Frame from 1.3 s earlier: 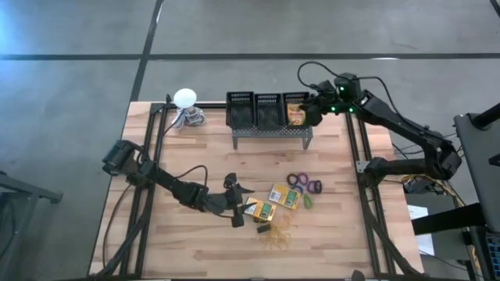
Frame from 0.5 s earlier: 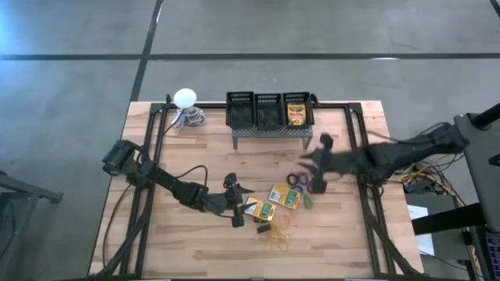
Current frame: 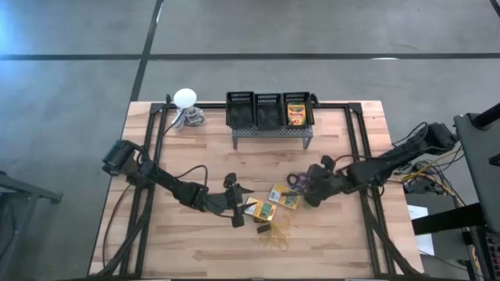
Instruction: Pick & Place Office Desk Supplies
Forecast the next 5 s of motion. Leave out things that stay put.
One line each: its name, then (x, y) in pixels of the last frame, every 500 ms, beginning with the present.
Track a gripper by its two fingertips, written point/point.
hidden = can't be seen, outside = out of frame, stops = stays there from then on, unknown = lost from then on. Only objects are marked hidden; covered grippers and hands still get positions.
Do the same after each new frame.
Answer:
purple hair tie: (303, 179) (300, 178) (296, 177) (293, 176) hidden hidden hidden hidden hidden (267, 110) (267, 110)
robot's right gripper: (303, 180)/(305, 176) (300, 182)/(303, 176) (300, 184)/(301, 181) (291, 180)/(292, 180) (260, 152)/(260, 151) (265, 111)/(265, 111) (268, 109)/(268, 108) (267, 111)/(269, 107) (265, 108)/(266, 105) (273, 167)/(274, 165) (280, 211)/(280, 210)

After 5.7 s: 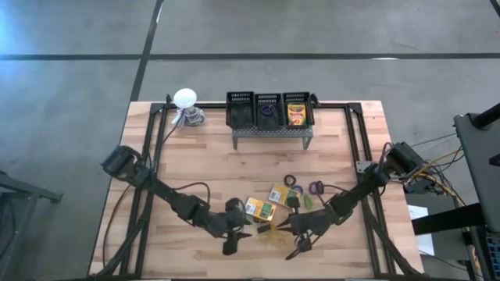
black binder clip: (264, 229) (264, 227) (261, 225) (256, 224) hidden hidden hidden (238, 108) hidden (238, 108) (238, 108)
robot's left gripper: (251, 225)/(251, 236) (261, 222)/(263, 233) (262, 225)/(263, 227) (258, 201)/(258, 201) (237, 105)/(237, 105) (236, 104)/(237, 104) (233, 100)/(237, 105) (234, 99)/(239, 104) (251, 147)/(254, 155) (247, 201)/(249, 210) (254, 210)/(255, 218)
robot's right gripper: (277, 229)/(277, 228) (277, 229)/(277, 228) (277, 229)/(277, 228) (277, 228)/(276, 226) (276, 226)/(276, 224) (276, 226)/(276, 225) (276, 225)/(276, 224) (276, 224)/(276, 223) (276, 224)/(276, 223) (274, 221)/(274, 217) (276, 222)/(276, 213)

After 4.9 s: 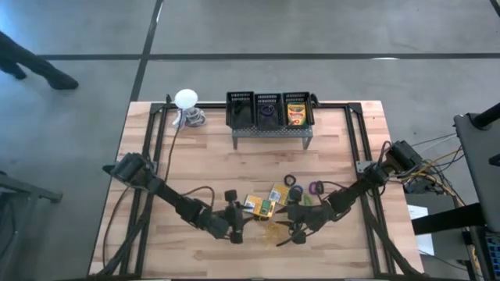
yellow crayon box: (259, 206) (259, 206) (259, 206) (258, 201) (257, 197) (258, 194) (261, 201) (265, 209) (266, 211) (273, 200) (303, 152)
robot's left gripper: (253, 208)/(254, 217) (249, 212)/(248, 220) (249, 205)/(248, 214) (251, 200)/(250, 209) (251, 199)/(251, 201) (251, 197)/(251, 199) (251, 210)/(251, 212) (253, 213)/(253, 215) (254, 210)/(254, 214) (248, 199)/(248, 213) (244, 199)/(245, 209)
robot's right gripper: (276, 222)/(276, 214) (276, 221)/(276, 213) (276, 220)/(276, 214) (276, 220)/(276, 214) (276, 220)/(276, 214) (278, 213)/(279, 207) (272, 216)/(272, 204) (264, 219)/(263, 205) (265, 214)/(265, 212) (270, 206)/(270, 206) (298, 143)/(298, 142)

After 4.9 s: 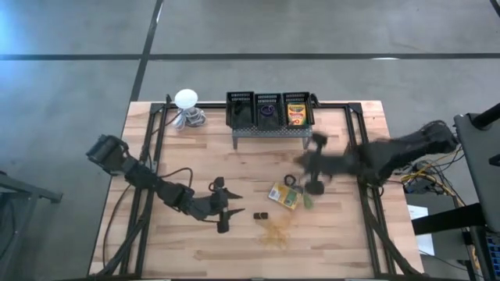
yellow crayon box: (304, 162) (300, 111) (296, 113) (297, 113) (298, 112) (296, 104) (296, 106) (296, 112) (295, 113) hidden (295, 114)
robot's right gripper: (294, 160)/(294, 159) (297, 100)/(297, 100) (293, 110)/(293, 110) (292, 113)/(292, 112) (293, 113)/(293, 112) (294, 100)/(295, 95) (292, 101)/(293, 95) (291, 104)/(292, 97) (284, 96)/(285, 88) (280, 153)/(279, 145) (310, 185)/(312, 180)

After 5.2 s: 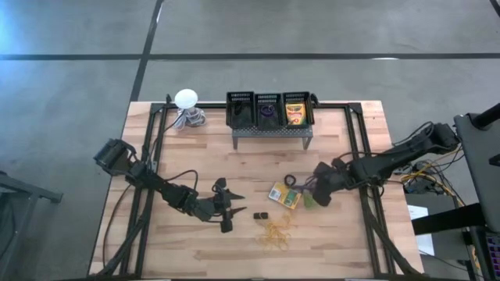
robot's right gripper: (316, 187)/(320, 181) (316, 191)/(320, 186) (310, 190)/(310, 189) (283, 186)/(283, 186) (277, 203)/(277, 199) (267, 205)/(266, 199) (265, 206)/(264, 203) (265, 192)/(265, 192) (266, 124)/(266, 124) (267, 108)/(268, 108) (268, 106)/(270, 102)

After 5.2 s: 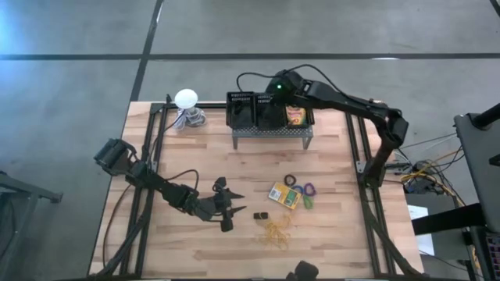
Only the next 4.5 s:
black binder clip: (261, 216) (261, 216) (261, 216) (261, 215) (258, 212) (252, 211) hidden hidden hidden hidden
tan rubber bands: (282, 221) (282, 221) (282, 221) (280, 221) (272, 221) (250, 215) (226, 207) stops
robot's left gripper: (244, 197)/(246, 207) (244, 198)/(246, 207) (248, 201)/(249, 210) (259, 213)/(258, 223) (258, 210)/(259, 211) (244, 205)/(244, 206) (210, 195)/(210, 196) (212, 197)/(212, 197) (250, 133)/(250, 134) (234, 109)/(234, 109)
robot's right gripper: (271, 100)/(274, 94) (270, 156)/(271, 149) (277, 215)/(276, 210) (273, 225)/(272, 221) stops

